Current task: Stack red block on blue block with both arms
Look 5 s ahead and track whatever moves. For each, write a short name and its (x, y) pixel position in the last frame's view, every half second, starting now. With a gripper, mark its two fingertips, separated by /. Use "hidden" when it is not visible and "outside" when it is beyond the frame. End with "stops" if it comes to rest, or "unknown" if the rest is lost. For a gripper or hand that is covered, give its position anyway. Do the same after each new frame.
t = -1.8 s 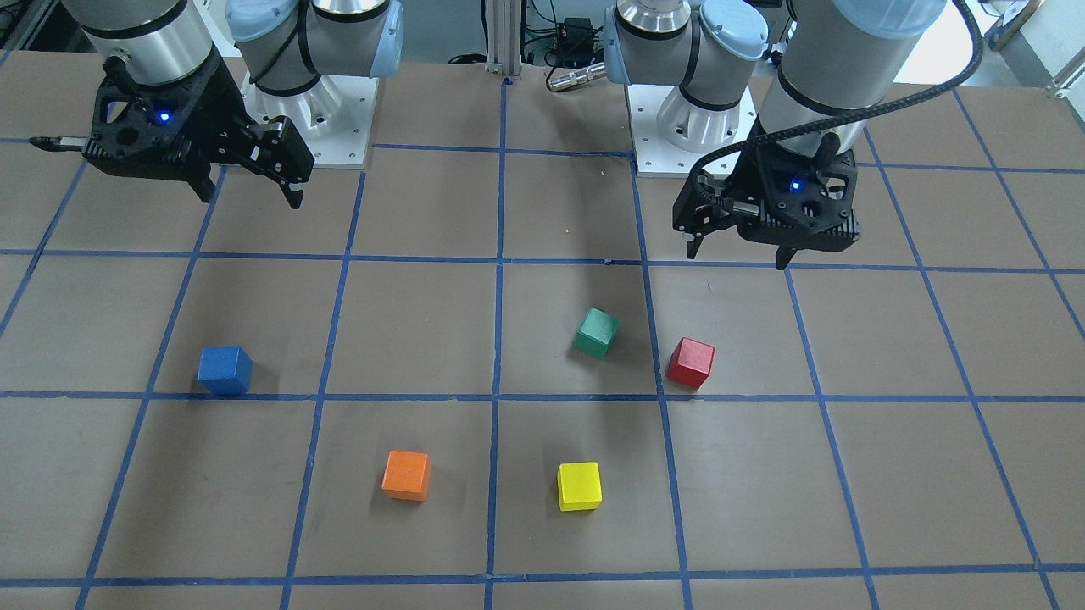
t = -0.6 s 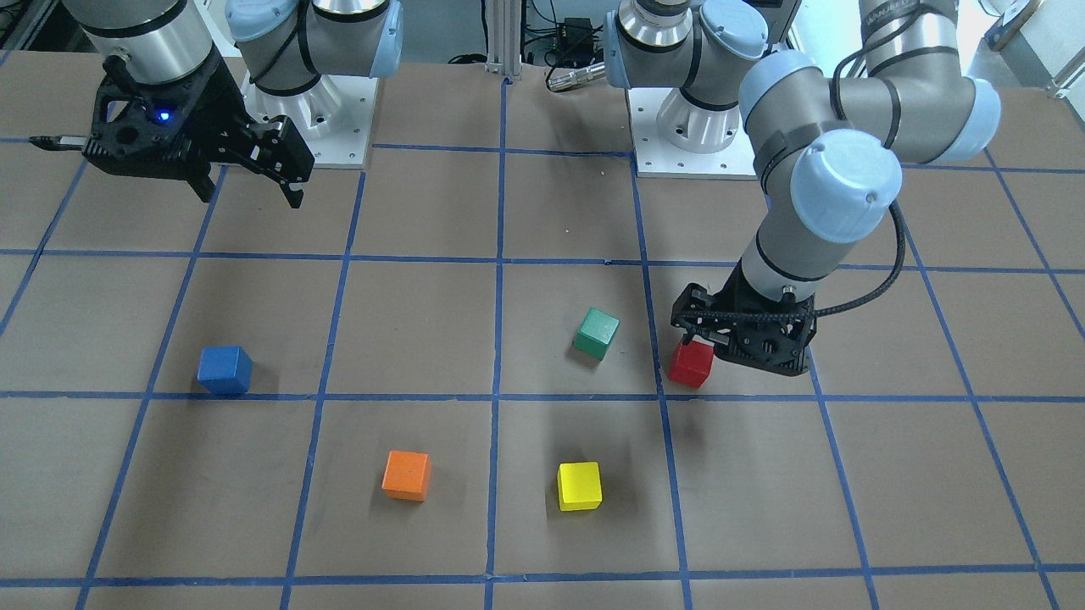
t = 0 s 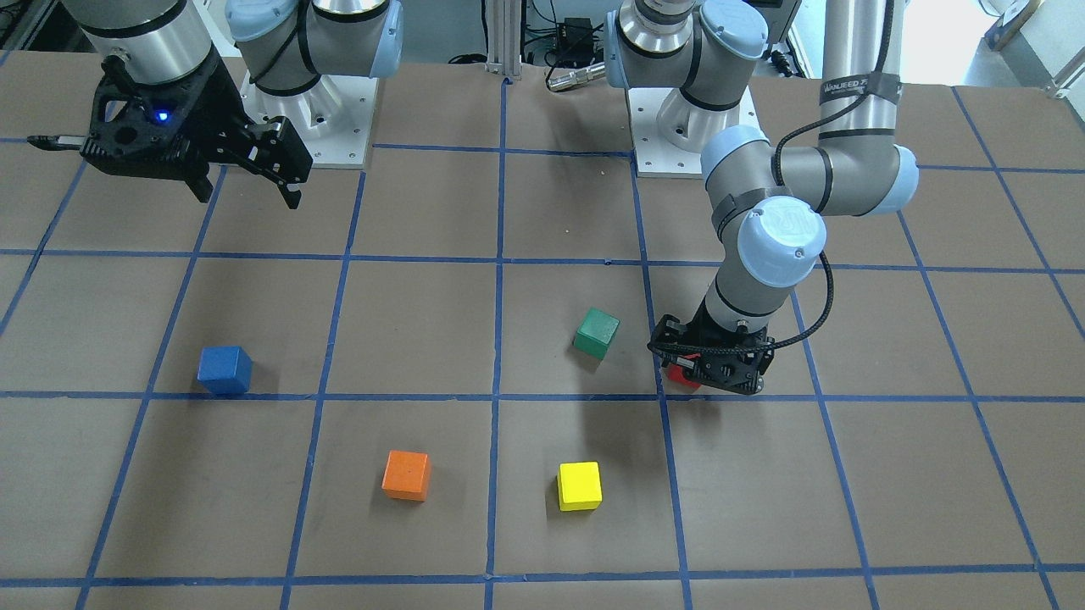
red block: (690, 363) (687, 371) (685, 379) (634, 383) (550, 383) (522, 385) (495, 386) stops
robot's left gripper: (729, 376)/(669, 362) (715, 370)/(661, 357) (713, 384)/(678, 376) (657, 391)/(618, 386) (549, 390)/(511, 388) (513, 392)/(477, 391) (531, 386)/(473, 385) (633, 369)/(562, 361) (740, 287)/(663, 274) (764, 241)/(683, 229) (779, 245)/(693, 234)
robot's right gripper: (294, 204)/(213, 198) (292, 204)/(211, 197) (292, 204)/(211, 197) (292, 204)/(211, 197) (292, 204)/(210, 198) (290, 204)/(209, 198) (290, 207)/(208, 200) (290, 223)/(207, 218) (319, 268)/(242, 264) (402, 324)/(329, 325) (475, 352)/(408, 352)

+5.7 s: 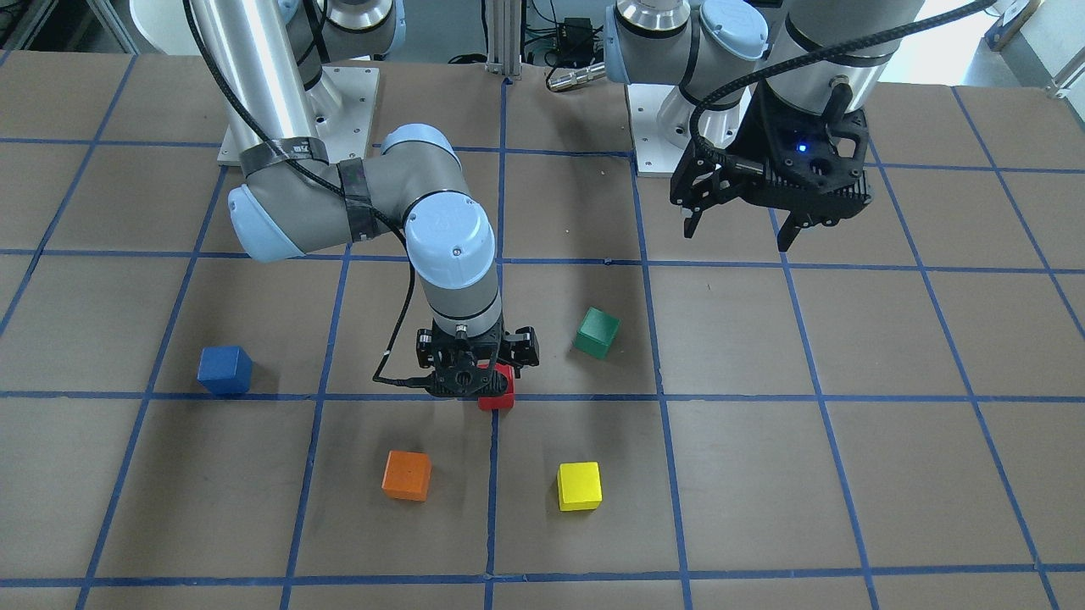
red block: (495, 386) (495, 386) (489, 376) (465, 364) (358, 350) (268, 340) (250, 343) (232, 346) (215, 349) stops
robot's right gripper: (514, 371)/(452, 371) (519, 380)/(459, 381) (511, 385)/(471, 386) (494, 371)/(456, 371) (394, 344)/(353, 343) (288, 337)/(246, 337) (255, 345)/(214, 346) (238, 348)/(197, 350) stops

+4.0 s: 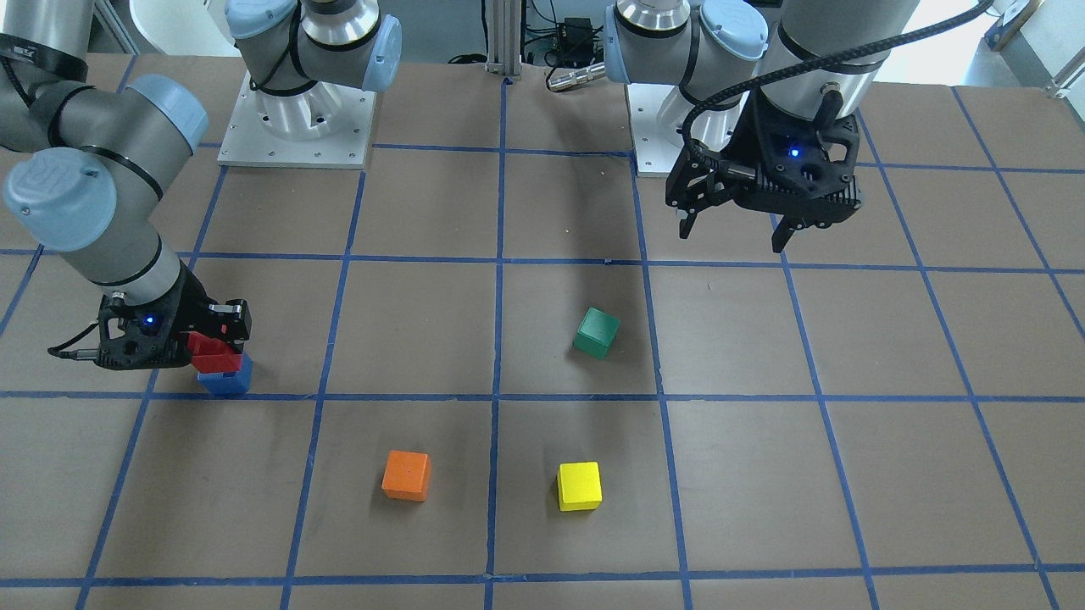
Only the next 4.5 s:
robot's right gripper: (239, 348)/(199, 351) (240, 350)/(200, 352) (236, 350)/(196, 352) (232, 350)/(192, 352) (234, 351)/(195, 353) (237, 350)/(191, 353) (232, 339)/(162, 341) (203, 271)/(125, 265) (268, 240)/(187, 230) (285, 238)/(205, 227)

